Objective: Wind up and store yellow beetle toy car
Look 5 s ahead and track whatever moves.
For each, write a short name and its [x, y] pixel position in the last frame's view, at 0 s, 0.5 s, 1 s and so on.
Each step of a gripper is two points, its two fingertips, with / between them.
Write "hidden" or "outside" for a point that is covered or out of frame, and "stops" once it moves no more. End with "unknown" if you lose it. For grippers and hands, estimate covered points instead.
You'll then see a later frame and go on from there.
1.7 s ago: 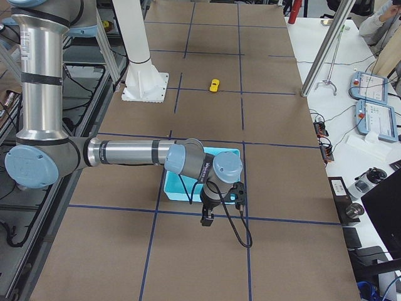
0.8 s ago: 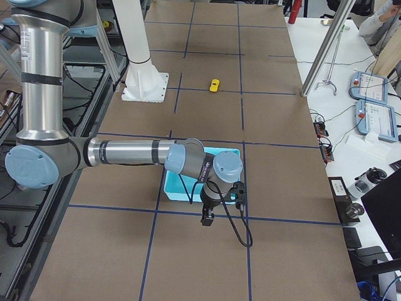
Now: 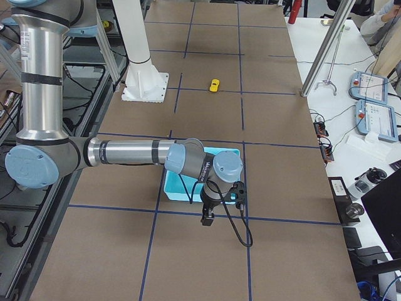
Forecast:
robot's left gripper: outside outside [238, 2]/[229, 6] [230, 28]/[217, 29] [223, 49]/[209, 48] [224, 67]/[210, 66] [220, 79]/[207, 77] [220, 84]/[207, 82] [220, 86]/[207, 85] stops
robot's right gripper: [204, 198]/[204, 221] [205, 197]/[204, 220] [204, 198]/[204, 220] [204, 198]/[204, 221] [204, 198]/[204, 221] [204, 198]/[204, 221] [204, 198]/[204, 221] [204, 198]/[204, 221] [204, 198]/[204, 221] [206, 199]/[207, 221] [213, 201]/[216, 224]

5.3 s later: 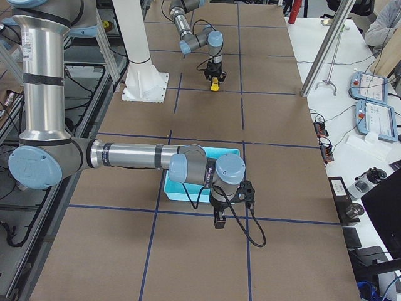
yellow beetle toy car: [215, 85] [219, 82] [219, 83] [218, 82] [218, 82] [218, 80] [219, 78] [219, 74] [219, 70] [218, 75] [214, 99]
robot's left gripper: [218, 88]/[212, 87] [222, 86]/[216, 85] [222, 86]/[216, 86] [221, 86]/[215, 86] [220, 86]/[214, 86] [221, 83]/[215, 83] [221, 81]/[215, 80] [222, 77]/[216, 76] [221, 73]/[215, 73] [224, 69]/[215, 68] [230, 62]/[217, 62]

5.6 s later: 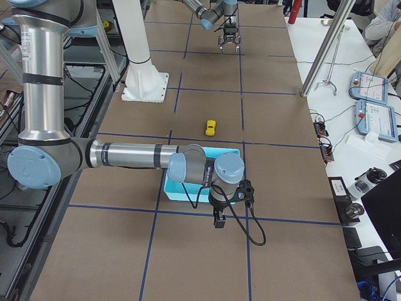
yellow beetle toy car: [211, 128] [209, 138] [208, 147] hidden hidden hidden [208, 147] stops
robot's left gripper: [235, 54]/[223, 55] [239, 40]/[226, 42] [241, 25]/[231, 30] [242, 10]/[238, 18] outside/[236, 4] outside outside outside stops
robot's right gripper: [214, 200]/[217, 223] [214, 201]/[216, 223] [214, 199]/[217, 222] [218, 171]/[223, 192] [215, 140]/[223, 160] [207, 115]/[217, 133] [206, 107]/[222, 119] [207, 118]/[225, 122] [200, 128]/[218, 129] [201, 137]/[218, 137] [201, 142]/[217, 142]

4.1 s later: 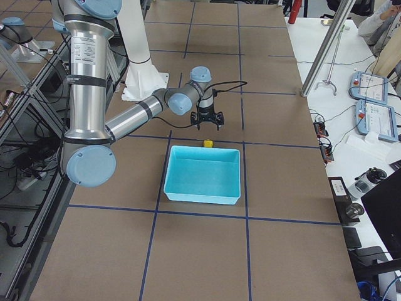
yellow beetle toy car: [208, 147] [208, 147] [208, 147] [208, 146] [207, 143] [206, 141] [207, 139] [207, 147] [206, 162] [206, 172] [205, 181]
robot's right gripper: [200, 130]/[217, 130] [202, 138]/[218, 138] [201, 142]/[217, 143] [199, 146]/[215, 147] [202, 148]/[212, 148] [202, 143]/[211, 143] [202, 133]/[210, 133] [201, 146]/[210, 147] [201, 159]/[211, 159] [201, 173]/[210, 173] [200, 180]/[209, 180]

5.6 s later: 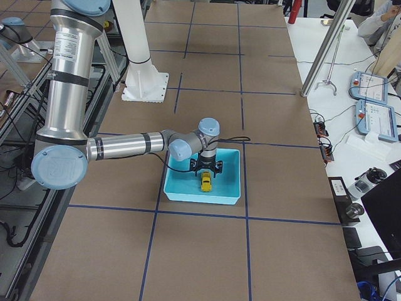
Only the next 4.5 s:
robot's right gripper: [197, 176]/[213, 177] [197, 171]/[215, 173] [201, 174]/[220, 181] [201, 182]/[220, 193] [199, 188]/[212, 205] [205, 188]/[205, 210] [209, 193]/[204, 215] stops

